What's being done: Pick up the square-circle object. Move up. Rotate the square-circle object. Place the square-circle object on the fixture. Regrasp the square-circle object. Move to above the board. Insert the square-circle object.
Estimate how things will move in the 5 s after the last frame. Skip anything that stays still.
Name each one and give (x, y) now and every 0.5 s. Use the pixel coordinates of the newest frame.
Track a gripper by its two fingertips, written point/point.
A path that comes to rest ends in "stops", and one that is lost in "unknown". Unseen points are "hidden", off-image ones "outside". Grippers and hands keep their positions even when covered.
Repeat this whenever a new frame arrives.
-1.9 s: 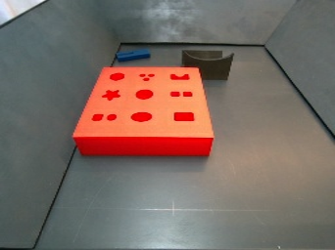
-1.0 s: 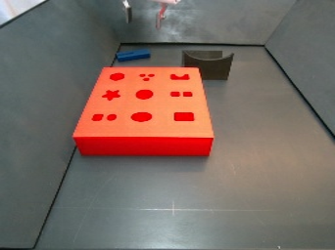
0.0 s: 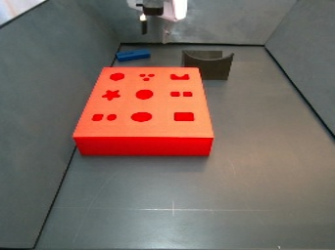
blue two-pronged square-circle peg: (133, 55) (133, 55) (133, 55) (133, 55) (132, 56) (132, 52) (132, 48) (131, 44) (135, 40) (137, 36) (136, 33)
gripper: (165, 42)/(146, 35) (163, 51)/(148, 43) (153, 55)/(139, 46) (151, 59)/(138, 50) (147, 58)/(142, 54) (147, 58)/(141, 54) (147, 57)/(142, 52) (146, 46)/(141, 42) (153, 40)/(147, 37) (154, 35)/(148, 32) (151, 36)/(150, 32)

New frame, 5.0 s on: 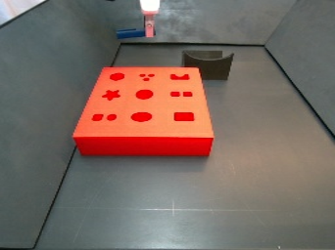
blue two-pronged square-circle peg: (136, 33) (137, 32) (139, 31) (142, 30) (146, 30) (149, 30) (149, 37) (149, 47) (150, 55) stops
gripper: (151, 36)/(150, 32) (149, 36)/(152, 32) (147, 36)/(154, 32) (145, 35)/(156, 33) (144, 35)/(157, 33) (144, 34)/(157, 34) (143, 41)/(156, 41) (144, 54)/(157, 54) (144, 61)/(157, 61) (138, 59)/(165, 59) (136, 44)/(165, 44)

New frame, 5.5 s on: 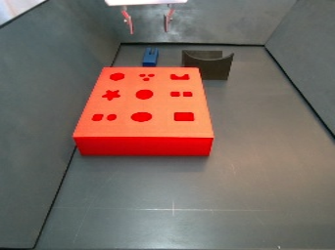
gripper: (135, 34)/(165, 32) (137, 40)/(163, 35) (139, 41)/(160, 34) (143, 42)/(156, 33) (149, 43)/(151, 33) (155, 42)/(146, 33) (159, 41)/(142, 34) (163, 40)/(138, 35) (165, 38)/(136, 37) (164, 40)/(135, 39) (164, 52)/(135, 51)

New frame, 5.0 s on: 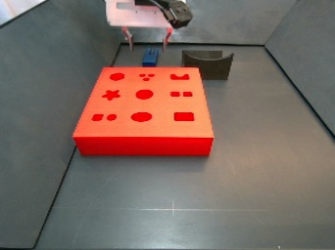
blue two-pronged square-circle peg: (150, 57) (150, 57) (149, 57) (149, 46) (149, 37) (148, 24) (148, 9) hidden hidden hidden hidden
gripper: (164, 52)/(135, 51) (164, 61)/(136, 60) (157, 65)/(144, 64) (157, 53)/(144, 52) (157, 42)/(144, 42) (157, 28)/(144, 29) (157, 14)/(142, 14) outside outside outside (206, 5)/(190, 7)

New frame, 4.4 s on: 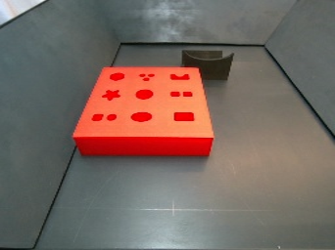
blue two-pronged square-circle peg: hidden hidden (206, 7) (206, 18) (206, 37) (206, 53) (206, 58) stops
gripper: outside (203, 4)/(187, 5) (215, 6)/(198, 7) (222, 7)/(206, 8) (217, 33)/(202, 33) (217, 54)/(203, 54) (223, 56)/(196, 55) (230, 38)/(197, 38) (235, 14)/(200, 13) (241, 3)/outside (240, 3)/outside

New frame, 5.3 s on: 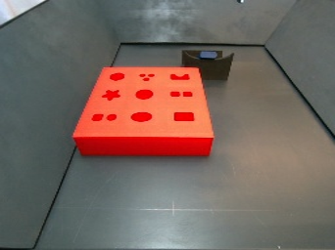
blue two-pronged square-circle peg: (206, 59) (206, 59) (206, 59) (206, 59) (206, 59) (206, 59) (206, 59) (206, 59) (209, 48) (214, 27) (218, 4)
gripper: (239, 3)/outside (237, 1)/outside outside outside outside (225, 25)/(192, 24) (222, 45)/(191, 46) (221, 56)/(191, 56) (214, 54)/(201, 55) (223, 26)/(209, 27) outside

